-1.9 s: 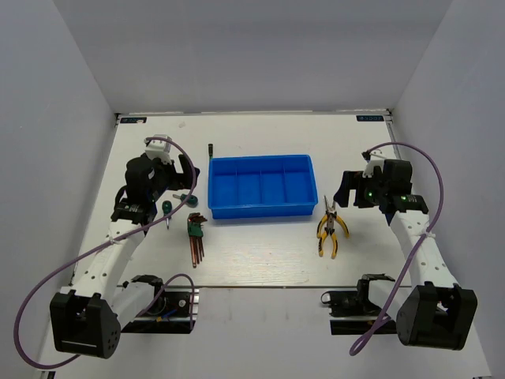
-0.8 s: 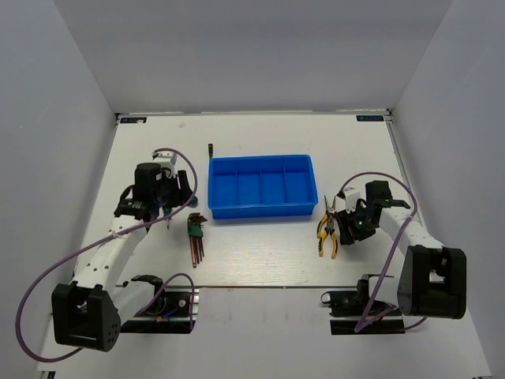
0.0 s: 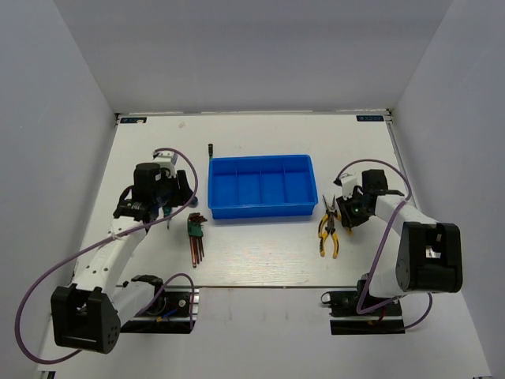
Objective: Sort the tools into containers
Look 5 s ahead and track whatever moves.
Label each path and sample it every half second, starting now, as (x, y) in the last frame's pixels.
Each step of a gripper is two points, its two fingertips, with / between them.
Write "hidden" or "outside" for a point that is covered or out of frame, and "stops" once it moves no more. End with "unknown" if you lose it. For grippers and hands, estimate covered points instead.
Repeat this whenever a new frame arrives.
yellow-handled needle-nose pliers: (333, 217) (336, 211) (309, 175) (259, 169) (242, 171) (235, 173) (228, 178) (225, 179) (220, 183) stops
robot's right gripper: (343, 224)/(347, 222) (348, 217)/(349, 217) (324, 181)/(326, 180) (273, 171)/(274, 170) (245, 181)/(246, 180) (246, 173)/(247, 172) (238, 177)/(239, 176) (237, 178)/(238, 177) (233, 185)/(234, 183) stops

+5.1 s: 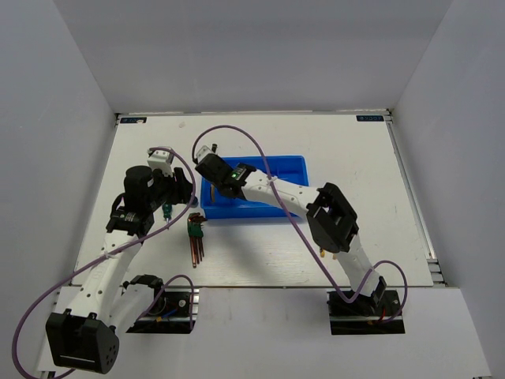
yellow and black pliers: (330, 236) (330, 236) (330, 236) (330, 236) (330, 236) (330, 236) (330, 236) (331, 235) (328, 214) (300, 176) (247, 168)
robot's left gripper: (180, 184)/(193, 185) (180, 183)/(193, 185) (180, 183)/(193, 185) (181, 183)/(193, 185) (189, 184)/(204, 187) (203, 184)/(212, 187) (203, 184)/(212, 187) (203, 183)/(212, 187) (202, 182)/(211, 186) (194, 179)/(200, 181) (166, 182)/(181, 181)
robot's right gripper: (233, 182)/(234, 180) (235, 185)/(236, 184) (230, 183)/(236, 175) (243, 174)/(243, 174) (319, 193)/(325, 190) (329, 241)/(343, 239) (333, 241)/(339, 240) (337, 243)/(340, 243) (344, 228)/(346, 228) (293, 175)/(295, 174) (222, 177)/(224, 176)

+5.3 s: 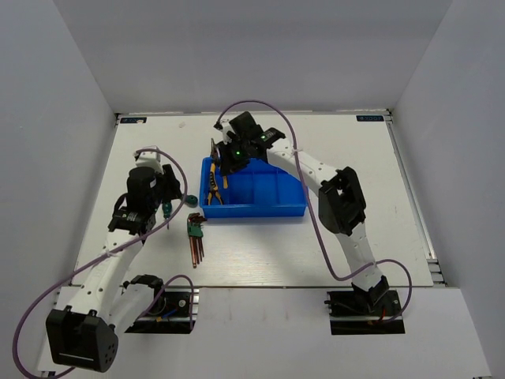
yellow and black pliers: (218, 164) (219, 181) (219, 190) stops
short green screwdriver: (167, 212) (167, 212) (167, 212) (167, 212) (171, 197) (196, 175) (224, 177) (241, 182) stops
robot's left gripper: (163, 185)/(178, 182) (163, 193)/(178, 190) (162, 202)/(172, 200) (161, 208)/(171, 206) (159, 198)/(169, 197) (199, 165)/(207, 164) (234, 165)/(241, 165) (242, 175)/(250, 175) (231, 157)/(231, 157) (186, 177)/(194, 172) (179, 199)/(188, 189)
robot's right gripper: (221, 174)/(223, 173) (214, 180)/(221, 177) (223, 165)/(227, 163) (287, 190)/(297, 183) (315, 197)/(322, 193) (328, 212)/(328, 212) stops

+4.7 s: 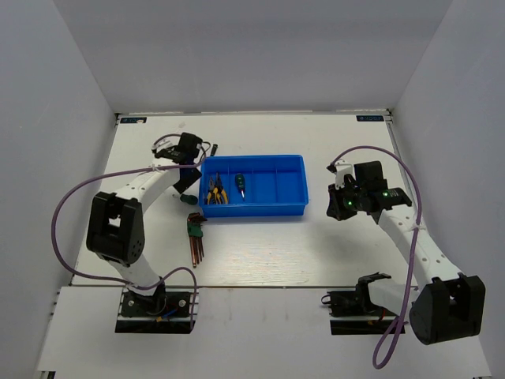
stubby green screwdriver: (187, 200) (187, 200) (186, 201) hidden hidden (241, 178) (246, 195) stops
robot's left gripper: (183, 188)/(191, 180) (182, 206)/(191, 196) (184, 206)/(190, 200) (172, 175)/(180, 169) (228, 171)/(235, 171) (239, 177)/(247, 178) (237, 162)/(237, 162) (187, 209)/(203, 206) (184, 239)/(201, 234) stops

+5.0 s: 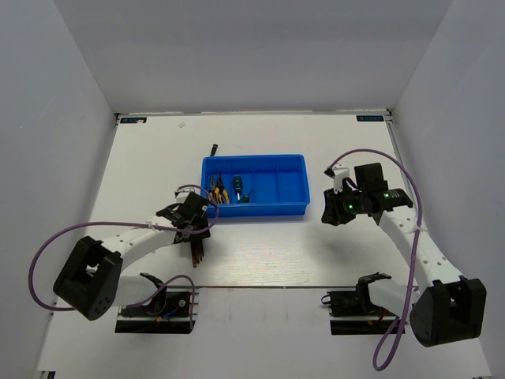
hex key set in green holder: (196, 237) (199, 236) (199, 233) (200, 228) (241, 194) (262, 177) (267, 175) (265, 177) stops
robot's left gripper: (186, 237)/(203, 234) (191, 234)/(204, 230) (187, 245)/(200, 241) (187, 229)/(201, 226) (236, 186)/(249, 185) (261, 171)/(273, 170) (264, 170)/(276, 169) (261, 174)/(272, 173) (261, 175)/(276, 173) (267, 153)/(278, 153) (276, 154)/(297, 159)
robot's right gripper: (322, 219)/(327, 217) (322, 221)/(326, 219) (322, 221)/(326, 219) (321, 221)/(326, 219) (321, 221)/(326, 219) (321, 222)/(325, 219) (321, 222)/(325, 219) (321, 222)/(325, 220) (321, 223)/(325, 221) (324, 221)/(324, 221) (338, 224)/(351, 218)

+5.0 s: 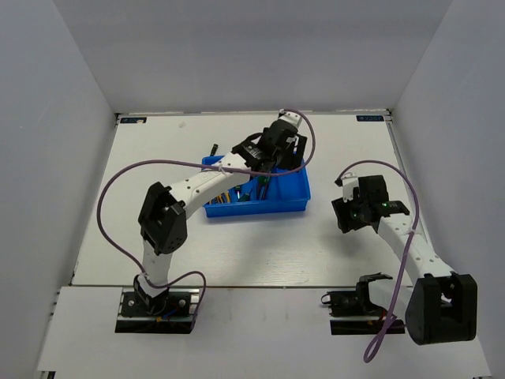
thin black screwdriver: (211, 156) hidden (211, 156) (211, 156) (211, 156) (211, 156) (211, 156) (210, 156) (210, 156) (206, 155) (200, 155)
robot's left gripper: (276, 155)/(297, 161) (246, 143)/(246, 143) (195, 134)/(208, 133) (196, 149)/(208, 148) (197, 152)/(209, 151) (201, 154)/(213, 154) (201, 157)/(213, 157) (201, 162)/(214, 162) (198, 162)/(209, 163) (199, 162)/(204, 162) (201, 162)/(202, 162)
robot's right gripper: (339, 225)/(353, 220) (355, 223)/(359, 222) (353, 224)/(357, 223) (360, 229)/(363, 229) stops

